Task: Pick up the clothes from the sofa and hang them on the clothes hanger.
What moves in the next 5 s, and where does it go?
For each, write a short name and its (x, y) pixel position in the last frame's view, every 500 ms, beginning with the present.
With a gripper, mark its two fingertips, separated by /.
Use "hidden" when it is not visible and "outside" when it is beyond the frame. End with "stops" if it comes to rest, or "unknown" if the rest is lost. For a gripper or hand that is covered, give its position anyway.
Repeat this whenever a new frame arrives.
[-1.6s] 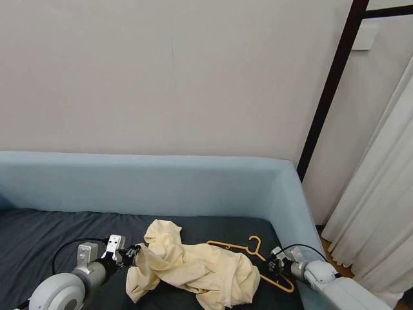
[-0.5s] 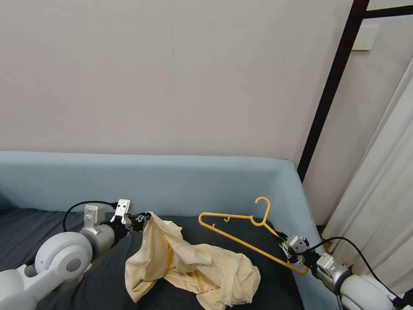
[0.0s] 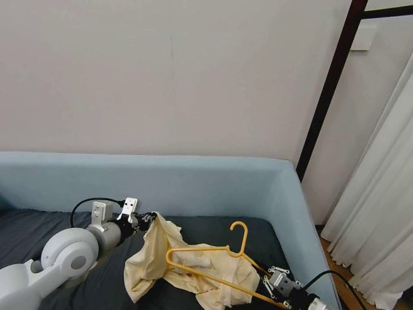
pale yellow shirt: (191, 263) (191, 265) (191, 266) (193, 266) (199, 266) (205, 266) (207, 260) (208, 255) (207, 253) (205, 253) (203, 254)
orange plastic hanger: (230, 265) (227, 260) (225, 256) (228, 247) (231, 243) (240, 236) (238, 227) (237, 218) (236, 215) (234, 215) (231, 215)
robot's left gripper: (156, 213)/(156, 213) (163, 219)/(164, 219) (168, 227)/(168, 227) (182, 221)/(182, 221) (208, 219)/(208, 219) (233, 209)/(233, 209) (243, 214)/(243, 214) (250, 216)/(250, 217) (237, 231)/(242, 235) (189, 211)/(205, 225) (190, 175)/(200, 197)
robot's right gripper: (256, 263)/(255, 264) (244, 264)/(244, 265) (250, 254)/(249, 255) (249, 245)/(248, 246) (253, 241)/(253, 241) (259, 236)/(258, 237) (257, 227)/(256, 228) (255, 216)/(254, 217) (259, 213)/(258, 213) (258, 210)/(257, 211) (254, 210)/(253, 211)

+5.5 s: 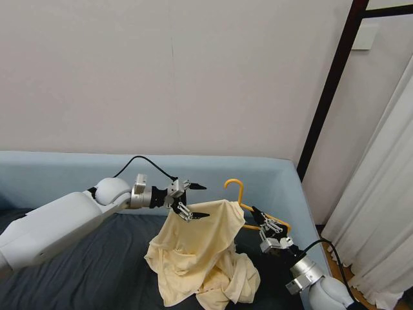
pale yellow shirt: (203, 254) (203, 256) (203, 257) (202, 258) (197, 259) (194, 263) (193, 266) (192, 266) (192, 266) (192, 264) (192, 262)
orange plastic hanger: (232, 214) (230, 216) (230, 217) (227, 219) (205, 218) (190, 229) (184, 236) (183, 238) (182, 238) (181, 235) (179, 233)
robot's left gripper: (206, 191)/(208, 215) (211, 199)/(213, 218) (212, 213)/(212, 220) (209, 215)/(209, 217) (189, 213)/(189, 215) (174, 232)/(174, 234) (171, 238)/(172, 240) (169, 239)/(169, 241) (169, 240)/(170, 242) (169, 240)/(170, 241) (165, 236)/(165, 238)
robot's right gripper: (254, 209)/(253, 210) (252, 211)/(252, 212) (252, 213)/(251, 214) (249, 214)/(248, 215) (260, 215)/(247, 226) (273, 242)/(251, 253) (256, 260)/(236, 266) (247, 259)/(230, 263) (241, 261)/(233, 263) (237, 264)/(237, 264) (251, 244)/(250, 244)

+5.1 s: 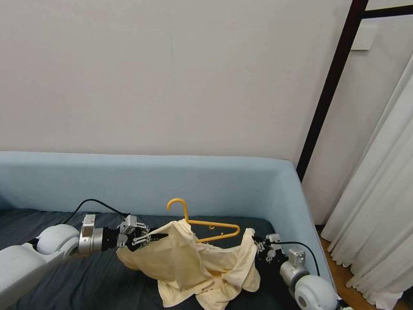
pale yellow shirt: (192, 262) (192, 260) (193, 259) (195, 257) (198, 255) (205, 253) (211, 250) (213, 244) (211, 239) (209, 241) (215, 250)
orange plastic hanger: (179, 232) (180, 234) (183, 236) (191, 229) (200, 227) (214, 224) (225, 215) (225, 204) (217, 198) (211, 202) (219, 216)
robot's left gripper: (165, 234)/(165, 235) (165, 232)/(165, 234) (163, 236)/(163, 238) (171, 226)/(172, 228) (184, 222)/(185, 224) (200, 220)/(200, 222) (209, 206)/(210, 207) (207, 201)/(207, 203) (203, 193)/(204, 195) (186, 195)/(187, 197) (198, 209)/(198, 212)
robot's right gripper: (253, 239)/(253, 239) (258, 223)/(258, 223) (256, 214)/(256, 214) (255, 212)/(255, 212) (249, 215)/(249, 215) (250, 209)/(250, 209) (248, 197)/(247, 197) (241, 203)/(241, 203) (237, 212)/(226, 224) (266, 186)/(247, 209) (274, 196)/(262, 222)

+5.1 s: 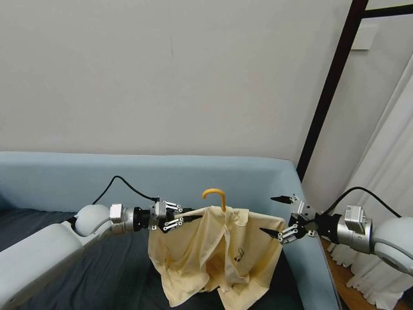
pale yellow shirt: (216, 252) (219, 254) (222, 256) (223, 249) (228, 233) (241, 221) (242, 216) (240, 217) (242, 216) (244, 215) (246, 214)
orange plastic hanger: (220, 219) (225, 221) (229, 223) (230, 212) (241, 190) (254, 170) (248, 167) (247, 168) (250, 168) (256, 167) (256, 165)
robot's left gripper: (199, 212)/(199, 215) (207, 217)/(207, 219) (207, 216)/(207, 218) (198, 192)/(201, 202) (177, 160)/(193, 181) (195, 181)/(218, 199) (214, 184)/(235, 199) (222, 186)/(232, 193) (225, 192)/(225, 192) (222, 196)/(222, 197) (216, 219)/(216, 219)
robot's right gripper: (272, 200)/(262, 226) (264, 217)/(259, 233) (260, 230)/(259, 232) (259, 218)/(258, 219) (267, 198)/(267, 199) (276, 182)/(276, 183) (268, 183)/(267, 184) (269, 184)/(268, 184) (270, 184)/(269, 185) (271, 184)/(270, 185) (278, 177)/(277, 178)

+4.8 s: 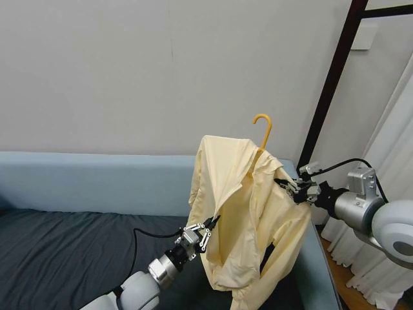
pale yellow shirt: (247, 214) (244, 214) (243, 212) (257, 210) (283, 206) (315, 200) (346, 194) (363, 182) (361, 162) (358, 142) (362, 129)
orange plastic hanger: (257, 165) (254, 163) (254, 162) (271, 155) (304, 144) (345, 129) (387, 115) (409, 101) (402, 87) (395, 73) (392, 53)
robot's left gripper: (218, 207)/(218, 208) (215, 230)/(215, 230) (204, 216)/(211, 222) (177, 230)/(198, 244) (134, 243)/(164, 246) (109, 267)/(141, 264) (120, 270)/(152, 269) stops
robot's right gripper: (276, 179)/(275, 180) (275, 177)/(274, 177) (276, 176)/(275, 177) (289, 172)/(287, 172) (326, 157)/(325, 157) (360, 154)/(358, 154) outside outside outside (405, 93)/(404, 94) outside

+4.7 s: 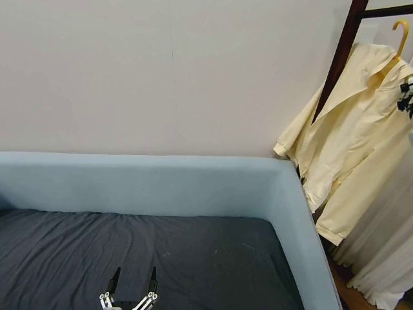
pale yellow shirt: (357, 134) (366, 126) (348, 118) (352, 121) (350, 123) (341, 122) (343, 124) (337, 127) (335, 127) stops
orange plastic hanger: (392, 68) (392, 44) (387, 37) (388, 42) (377, 44) (368, 45) (367, 50) (362, 51) stops
robot's right gripper: outside (412, 59)/(410, 60) (399, 53)/(397, 53) (401, 61)/(399, 62) (380, 59)/(378, 60) (375, 67)/(374, 67) (372, 64)/(367, 65) (375, 53)/(350, 57) (374, 54)/(336, 59) (373, 97)/(336, 105) (381, 196)/(345, 200)

